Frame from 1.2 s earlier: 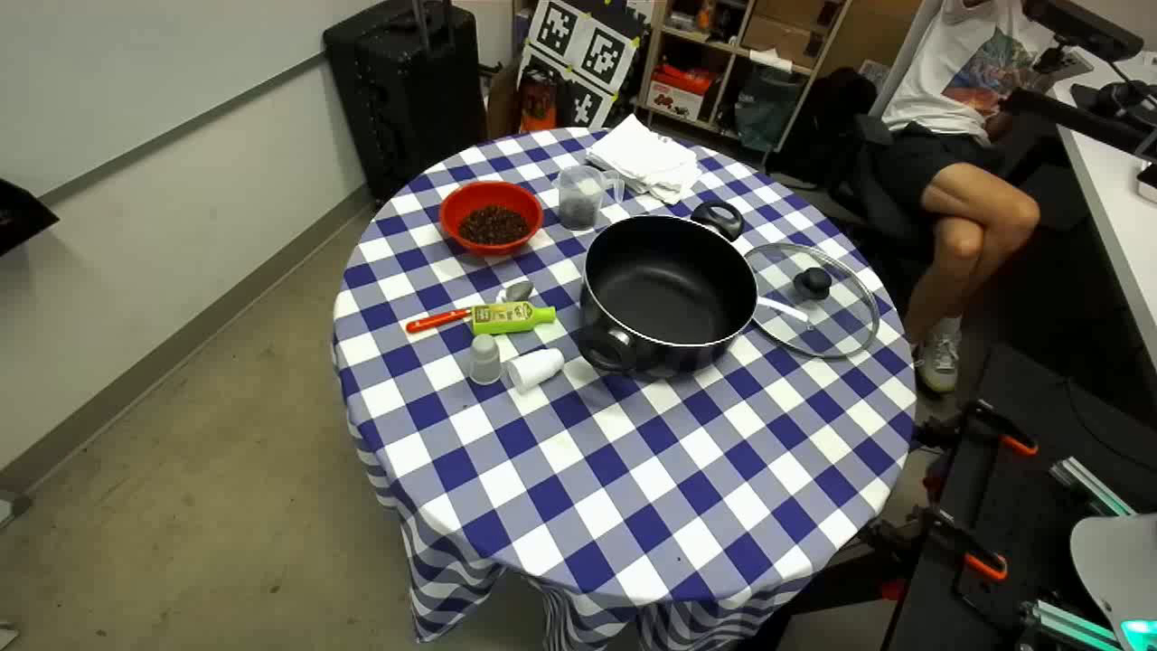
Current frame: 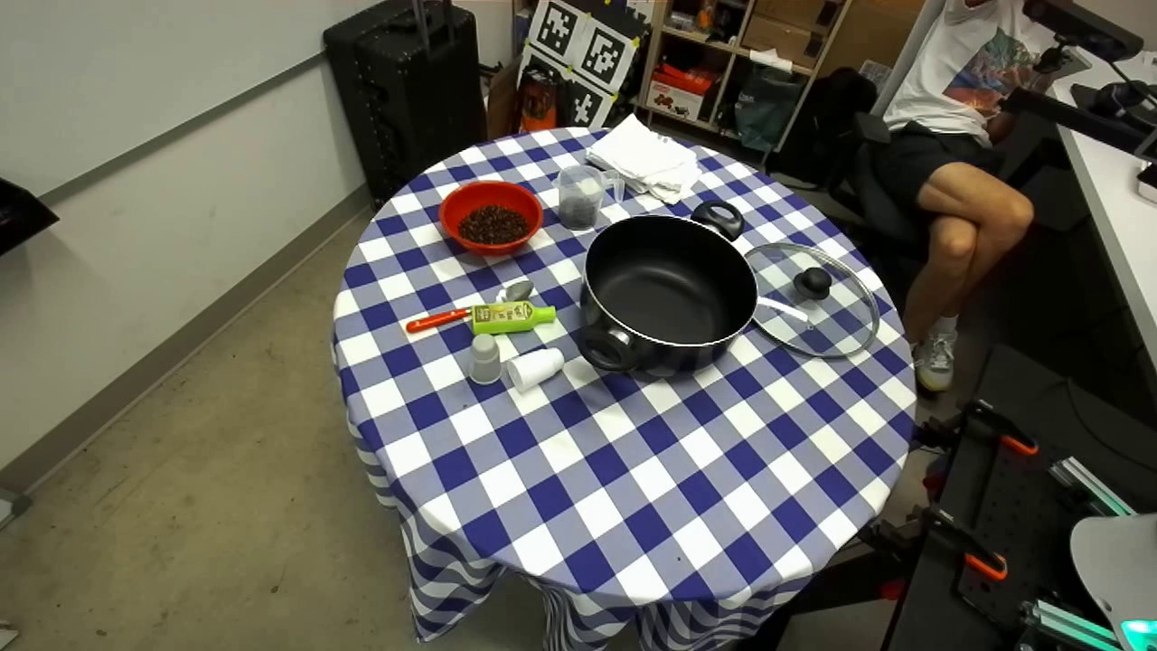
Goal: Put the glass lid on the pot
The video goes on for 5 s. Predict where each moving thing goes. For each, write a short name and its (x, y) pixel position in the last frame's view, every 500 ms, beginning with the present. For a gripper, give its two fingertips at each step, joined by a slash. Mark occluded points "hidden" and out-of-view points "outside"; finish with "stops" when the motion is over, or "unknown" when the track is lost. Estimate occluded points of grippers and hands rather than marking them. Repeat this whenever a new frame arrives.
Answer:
glass lid with black knob: (810, 300) (810, 300) (810, 300) (810, 300) (810, 300) (810, 300) (810, 300) (809, 299) (849, 278) (900, 218) (870, 159)
gripper: outside/(1148, 152) (1038, 172)/(989, 209) (908, 252)/(861, 270) (870, 278)/(824, 287) (860, 272)/(815, 278) (842, 274)/(799, 280) (837, 282)/(795, 288) (827, 286)/(805, 290) (844, 277)/(821, 282) (941, 200)/(913, 210) (922, 121)/(896, 142)

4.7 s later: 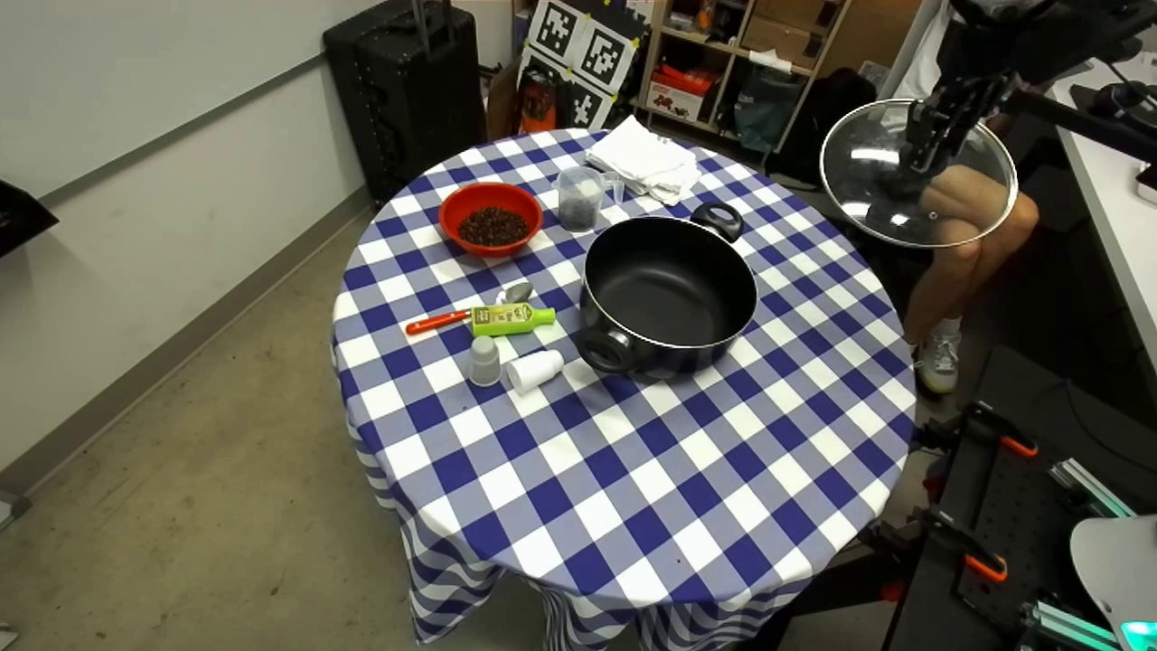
glass lid with black knob: (918, 174) (829, 146) (732, 187) (688, 224) (679, 250) (677, 256) (677, 258) (675, 263) stops
gripper: (948, 152)/(920, 166) (873, 110)/(849, 136) (768, 149)/(749, 181) (716, 191)/(700, 219) (705, 217)/(690, 243) (704, 240)/(690, 264) stops

